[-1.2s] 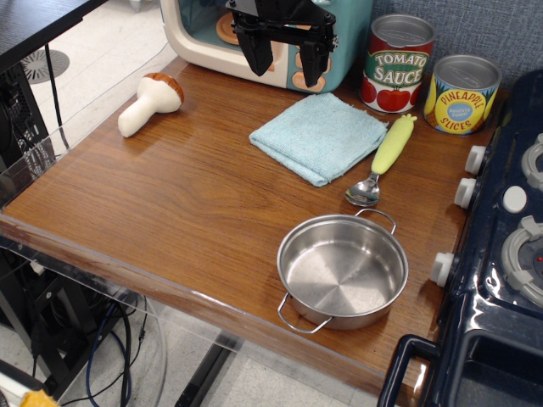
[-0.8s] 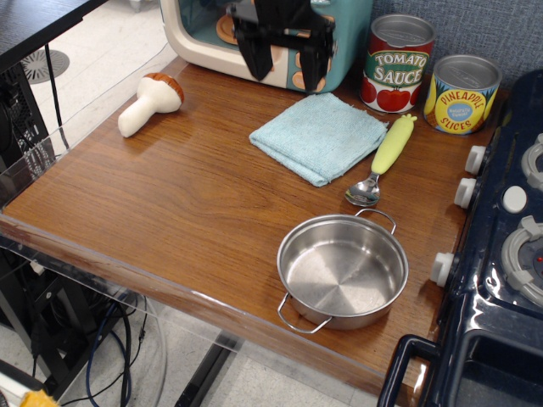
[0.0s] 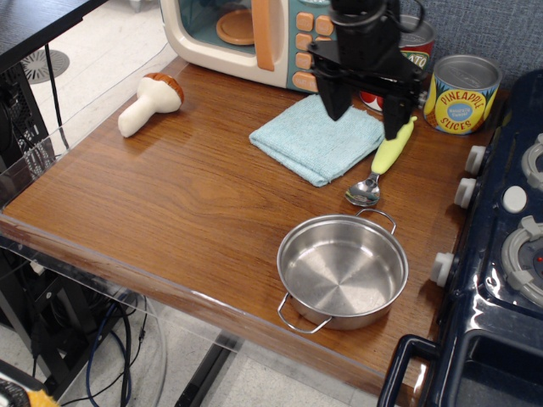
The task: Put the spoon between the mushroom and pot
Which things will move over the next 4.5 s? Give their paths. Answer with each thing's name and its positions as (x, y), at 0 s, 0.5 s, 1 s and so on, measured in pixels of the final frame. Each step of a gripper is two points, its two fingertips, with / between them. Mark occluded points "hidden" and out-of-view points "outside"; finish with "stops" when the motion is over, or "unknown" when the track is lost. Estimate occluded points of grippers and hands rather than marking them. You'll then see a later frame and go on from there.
spoon with light green handle: (384, 160) (385, 160) (387, 161) (390, 161) (394, 165) (330, 134) (232, 138) (194, 162) (174, 181) (176, 184)
black robot gripper: (335, 120)/(391, 139) (355, 127)/(407, 146) (366, 142)/(408, 157) (378, 158)/(408, 169) (387, 172)/(412, 181) (323, 135)/(350, 144) (221, 145)/(252, 150) (181, 171)/(211, 173) (158, 189)/(192, 187) (149, 190)/(203, 188)

